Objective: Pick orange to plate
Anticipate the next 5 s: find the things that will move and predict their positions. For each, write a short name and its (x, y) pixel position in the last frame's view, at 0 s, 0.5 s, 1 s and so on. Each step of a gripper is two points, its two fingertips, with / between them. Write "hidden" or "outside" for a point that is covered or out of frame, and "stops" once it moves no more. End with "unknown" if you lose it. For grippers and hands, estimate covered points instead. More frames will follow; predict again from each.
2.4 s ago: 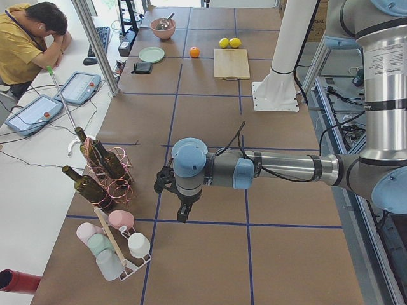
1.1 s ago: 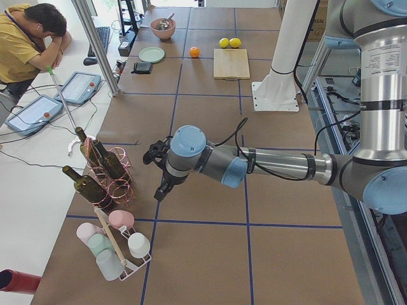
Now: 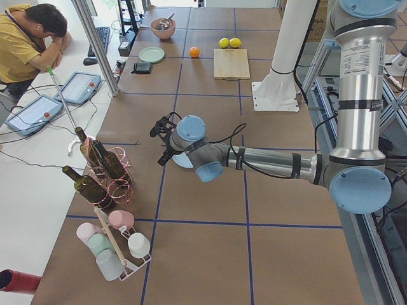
light blue plate: (188, 156) (188, 156) (188, 156) (188, 156) (187, 144) (186, 132) (182, 105) (186, 101) (191, 97) (195, 93) (195, 93)
robot's left gripper: (171, 162)/(178, 147) (176, 171)/(180, 156) (179, 172)/(182, 162) (182, 171)/(184, 163) (183, 163)/(183, 162) (181, 138)/(181, 138) (181, 111)/(181, 110) (191, 106)/(191, 105) (193, 105)/(193, 104) (188, 106)/(191, 96) (168, 120)/(178, 109)

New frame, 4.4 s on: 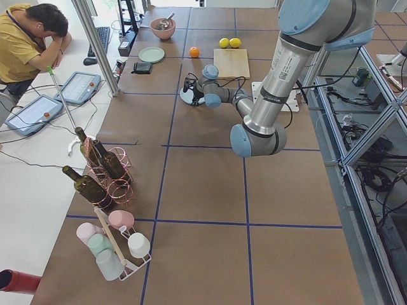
orange: (195, 52) (195, 52) (195, 52) (195, 52) (195, 52) (195, 52) (195, 52) (195, 52) (193, 53) (191, 61) (189, 75)
robot's left gripper: (190, 105)/(192, 97) (174, 114)/(182, 103) (148, 153)/(162, 141) (157, 211)/(171, 192) (172, 232)/(182, 208) stops
robot's right gripper: (202, 9)/(199, 4) (202, 8)/(198, 3) (201, 8)/(197, 3) (197, 15)/(193, 10) (195, 37)/(192, 32) (193, 54)/(191, 48) (193, 56)/(191, 50) (195, 57)/(193, 50) (195, 58)/(193, 53) (190, 64)/(188, 59) (189, 79)/(188, 72)

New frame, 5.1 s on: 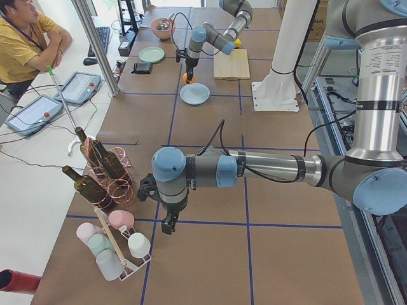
orange: (188, 78) (192, 86) (194, 91) stops
robot's left gripper: (172, 230)/(183, 207) (172, 228)/(183, 205) (173, 228)/(183, 205) (172, 227)/(183, 204) (173, 228)/(183, 205) (175, 226)/(184, 203) (176, 222)/(183, 198) (176, 221)/(182, 197) (177, 222)/(183, 198) (180, 225)/(186, 201) (181, 226)/(187, 201)
robot's right gripper: (189, 83)/(188, 76) (193, 95)/(192, 87) (194, 96)/(194, 89) (190, 91)/(190, 81) (180, 58)/(178, 50) (181, 23)/(176, 17) (195, 8)/(191, 2) (205, 4)/outside stops

